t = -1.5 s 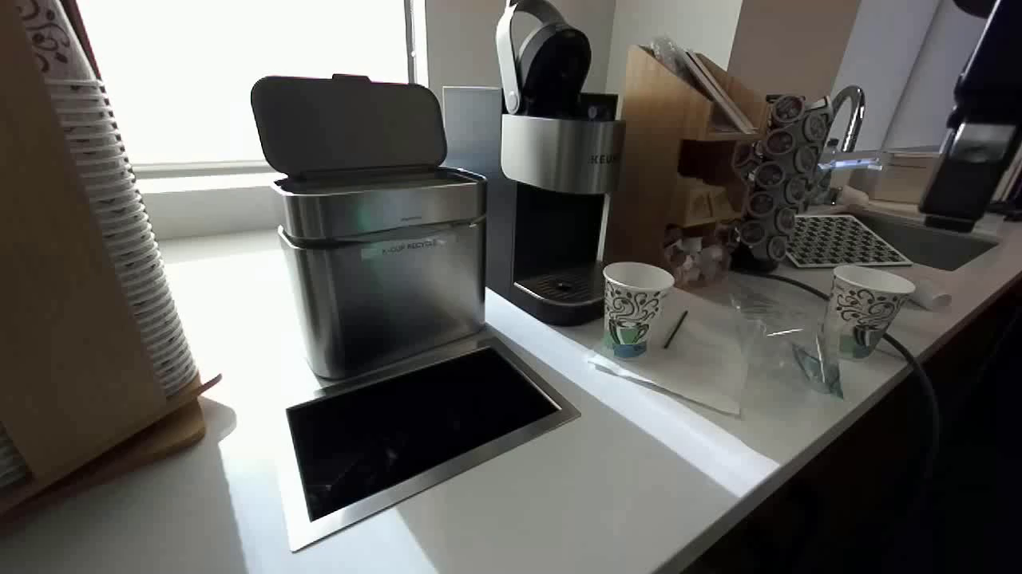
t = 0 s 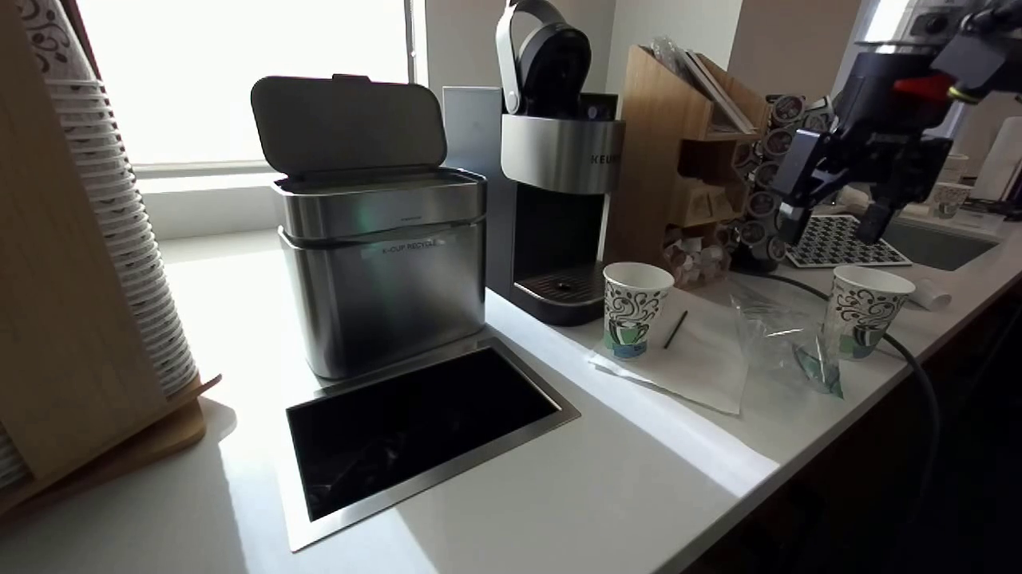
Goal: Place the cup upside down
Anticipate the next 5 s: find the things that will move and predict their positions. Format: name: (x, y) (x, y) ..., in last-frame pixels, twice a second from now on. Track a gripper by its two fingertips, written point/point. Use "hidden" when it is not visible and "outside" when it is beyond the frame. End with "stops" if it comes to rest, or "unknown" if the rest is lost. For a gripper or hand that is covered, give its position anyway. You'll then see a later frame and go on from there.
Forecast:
gripper: (861, 241)/(791, 244) (834, 250)/(755, 242) (803, 252)/(728, 240) (805, 255)/(731, 240) (769, 272)/(702, 256) (723, 283)/(662, 262) (695, 297)/(639, 272) (679, 309)/(624, 282) (673, 317)/(617, 291) (666, 324)/(610, 298) (658, 327)/(603, 301)

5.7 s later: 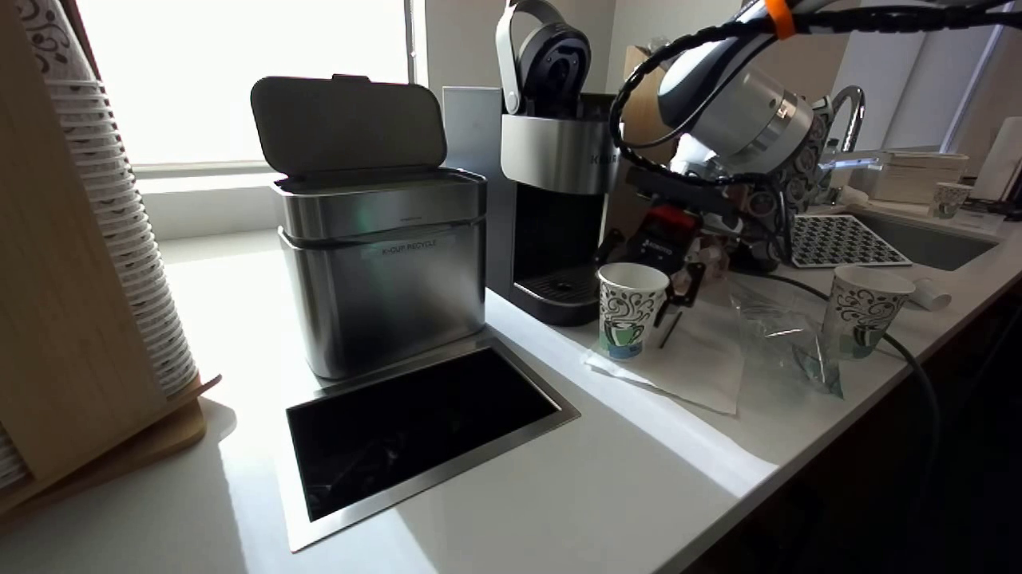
patterned paper cup: (629, 309) (629, 309) (629, 309) (629, 309) (629, 311) (638, 308) (651, 303) (663, 299) (677, 298) (651, 336) (622, 333)
gripper: (654, 328)/(599, 301) (659, 328)/(603, 303) (661, 332)/(603, 306) (661, 334)/(603, 309) (648, 335)/(609, 318) (651, 334)/(611, 318) (667, 323)/(623, 312) (682, 314)/(641, 306) (702, 310)/(654, 303) (714, 305)/(649, 296) (714, 305)/(649, 295)

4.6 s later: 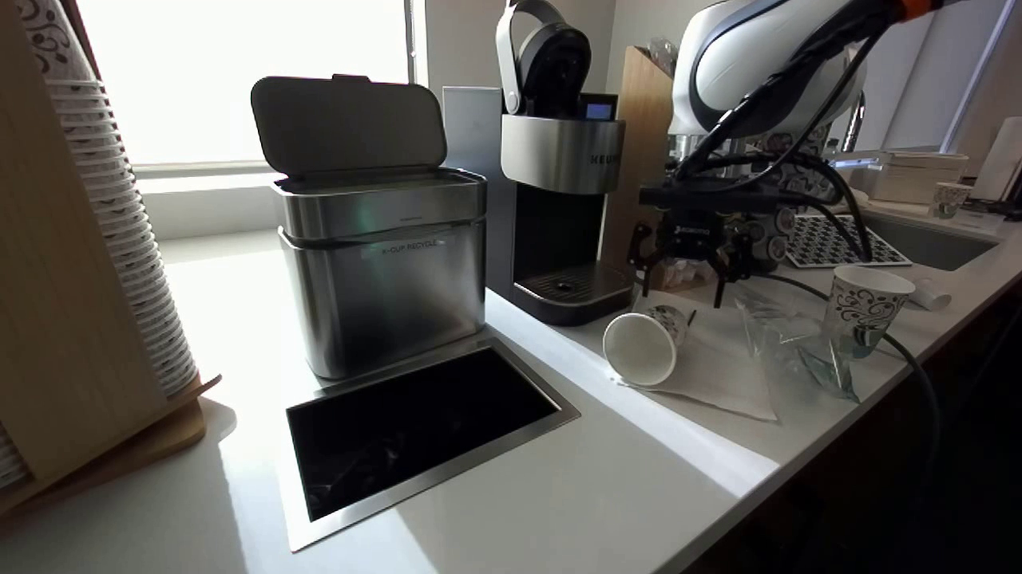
patterned paper cup: (645, 344) (616, 330) (597, 321) (596, 320) (596, 320) (595, 322) (593, 322) (588, 311) (608, 295) (638, 288) (656, 285)
gripper: (714, 305)/(649, 296) (709, 305)/(646, 293) (688, 306)/(629, 286) (669, 306)/(615, 280) (663, 316)/(610, 289) (652, 322)/(602, 294) (637, 322)/(604, 302) (631, 310)/(597, 290) (649, 284)/(612, 266) (673, 267)/(633, 254) (694, 260)/(652, 255)

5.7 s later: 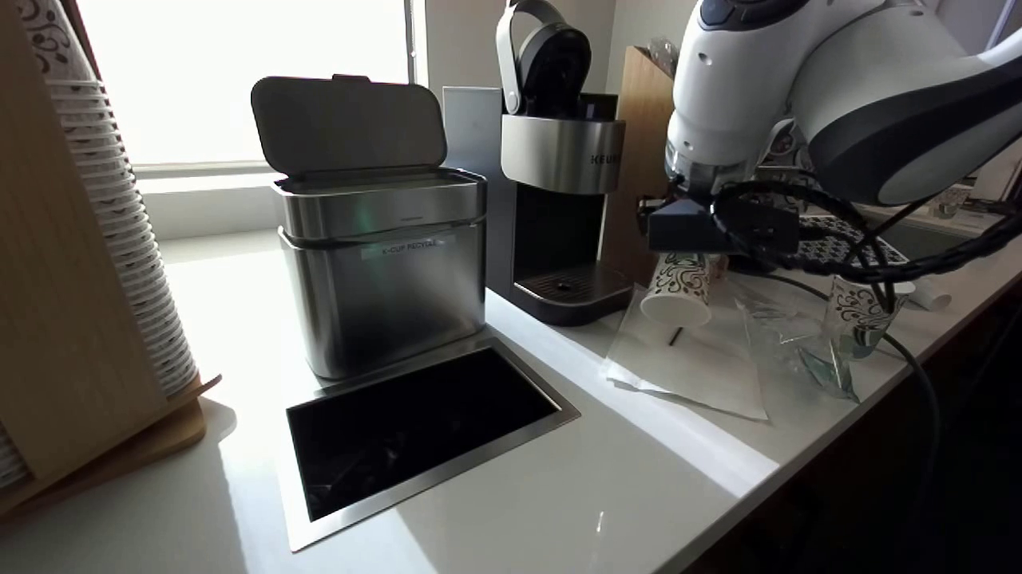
patterned paper cup: (680, 282) (681, 281) (682, 281) (682, 283) (680, 288) hidden hidden hidden hidden (674, 319) (674, 319)
gripper: (705, 245)/(662, 244) (708, 243)/(665, 243) (709, 246)/(665, 246) (707, 247)/(663, 248) (701, 250)/(657, 252) (696, 252)/(653, 255) (692, 254)/(648, 257) (689, 258)/(646, 261) (691, 258)/(643, 262) (698, 258)/(636, 263) (700, 248)/(635, 252)

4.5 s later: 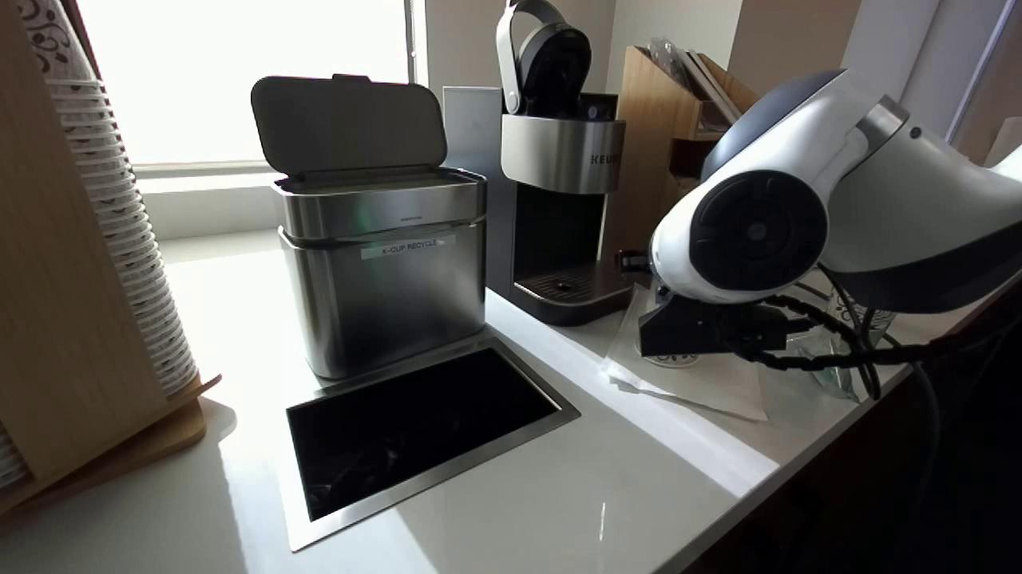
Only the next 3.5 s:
gripper: (697, 258)/(636, 263) (700, 249)/(634, 253) (706, 238)/(639, 239) (713, 237)/(646, 232) (724, 234)/(655, 226) (741, 235)/(670, 226) (769, 231)/(696, 225) (776, 226)/(706, 221)

